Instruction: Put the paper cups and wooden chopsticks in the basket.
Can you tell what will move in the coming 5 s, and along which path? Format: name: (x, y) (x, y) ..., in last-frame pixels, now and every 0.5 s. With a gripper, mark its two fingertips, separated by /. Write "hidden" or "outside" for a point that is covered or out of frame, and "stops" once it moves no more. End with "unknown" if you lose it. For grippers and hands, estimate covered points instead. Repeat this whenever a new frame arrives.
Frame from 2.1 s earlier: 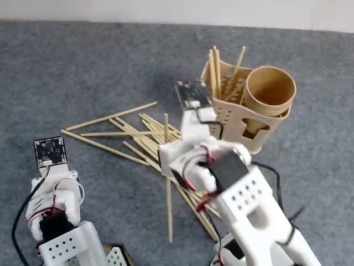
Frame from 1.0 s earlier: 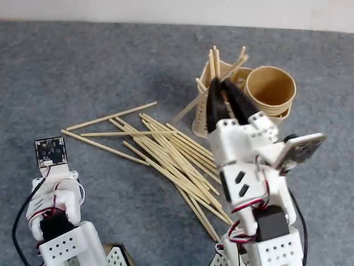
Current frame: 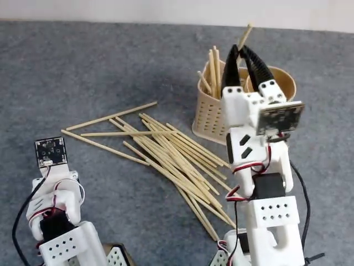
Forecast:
wooden chopstick: (233, 66) (218, 104) stops
wooden chopstick: (188, 191) (188, 191) (188, 191) (187, 191) (187, 193) (187, 194) (186, 195) (186, 196) (188, 198) (188, 198) (181, 198)
right gripper: (235, 45)/(242, 47) (219, 75)/(233, 71) (188, 128)/(202, 123) (166, 166)/(179, 157) (166, 171)/(178, 163) (165, 177)/(176, 168) (165, 181)/(175, 172) (165, 182)/(175, 173) (166, 185)/(175, 177) (164, 186)/(168, 182) (161, 185)/(165, 181)

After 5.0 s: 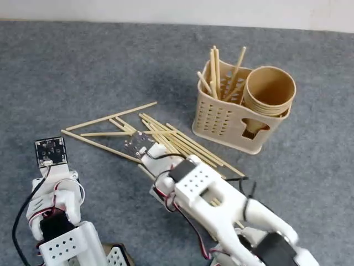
wooden chopstick: (181, 198) (182, 194) (189, 186) (187, 157) (209, 123) (228, 89) (233, 75) (221, 89) (213, 99) stops
right gripper: (161, 185)/(165, 181) (159, 177)/(163, 173) (161, 163)/(167, 160) (175, 143)/(182, 140) (203, 109)/(213, 108) (224, 73)/(235, 75) (230, 60)/(240, 60) (219, 77)/(232, 74) (196, 118)/(211, 113) (173, 156)/(187, 148) (168, 172)/(182, 163)

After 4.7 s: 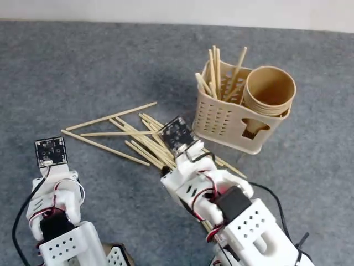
wooden chopstick: (206, 191) (206, 191) (205, 192) (199, 192) (198, 183) (199, 163) (201, 140) (238, 90) (244, 72) (232, 83) (231, 89)
right gripper: (165, 167)/(179, 159) (170, 175)/(184, 166) (176, 171)/(189, 163) (179, 166)/(185, 163) (178, 156)/(184, 153) (182, 139)/(190, 136) (194, 119)/(201, 117) (242, 80)/(250, 80) (248, 56)/(256, 56) (225, 73)/(241, 69) (207, 104)/(232, 97)

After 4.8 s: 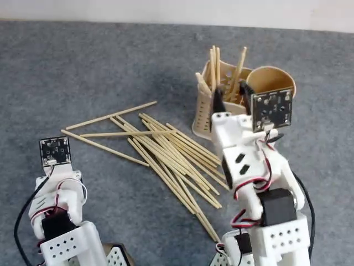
wooden chopstick: (180, 173) (180, 173) (180, 173) (180, 173) (179, 173) (178, 172) (171, 166) (167, 157) (171, 143) (214, 102) (262, 74)
right gripper: (217, 89)/(242, 82) (193, 128)/(215, 119) (170, 168)/(188, 156) (166, 174)/(181, 164) (168, 172)/(178, 165) (169, 170)/(175, 165) (167, 167)/(172, 163) (165, 161)/(170, 158) (170, 150)/(176, 148) (209, 112)/(216, 112) (247, 85)/(254, 85)

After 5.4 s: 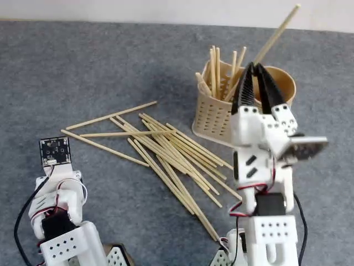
wooden chopstick: (260, 56) (255, 54) (255, 52) (252, 50) (238, 74) (228, 89) (225, 90) stops
left gripper: (58, 179)/(66, 178) (58, 179)/(66, 178) (58, 179)/(66, 178) (58, 179)/(66, 178) (58, 179)/(66, 178) (58, 179)/(66, 178) (58, 179)/(66, 178) (52, 171)/(63, 171) (49, 155)/(64, 159) (68, 136)/(82, 146) (98, 122)/(108, 136)
right gripper: (251, 63)/(258, 64) (248, 59)/(255, 60) (249, 56)/(255, 58) (248, 51)/(253, 52) (241, 54)/(252, 55) (226, 76)/(241, 74) (219, 115)/(234, 112) (216, 152)/(230, 150) (218, 174)/(232, 172) (221, 180)/(235, 178) (221, 180)/(235, 178)

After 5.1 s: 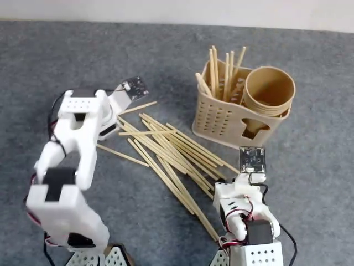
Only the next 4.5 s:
wooden chopstick: (128, 134) (126, 121) (116, 110) (107, 77) (124, 48) (165, 44) (211, 46) (225, 66) (224, 87) (223, 91)
wooden chopstick: (105, 147) (103, 151) (101, 155) stops
left gripper: (103, 123)/(112, 137) (113, 125)/(116, 129) (105, 115)/(107, 118) (98, 85)/(103, 87) (120, 51)/(127, 51) (163, 50)/(170, 50) (208, 57)/(216, 57) (223, 62)/(238, 68) (213, 71)/(233, 76) (149, 66)/(172, 64)

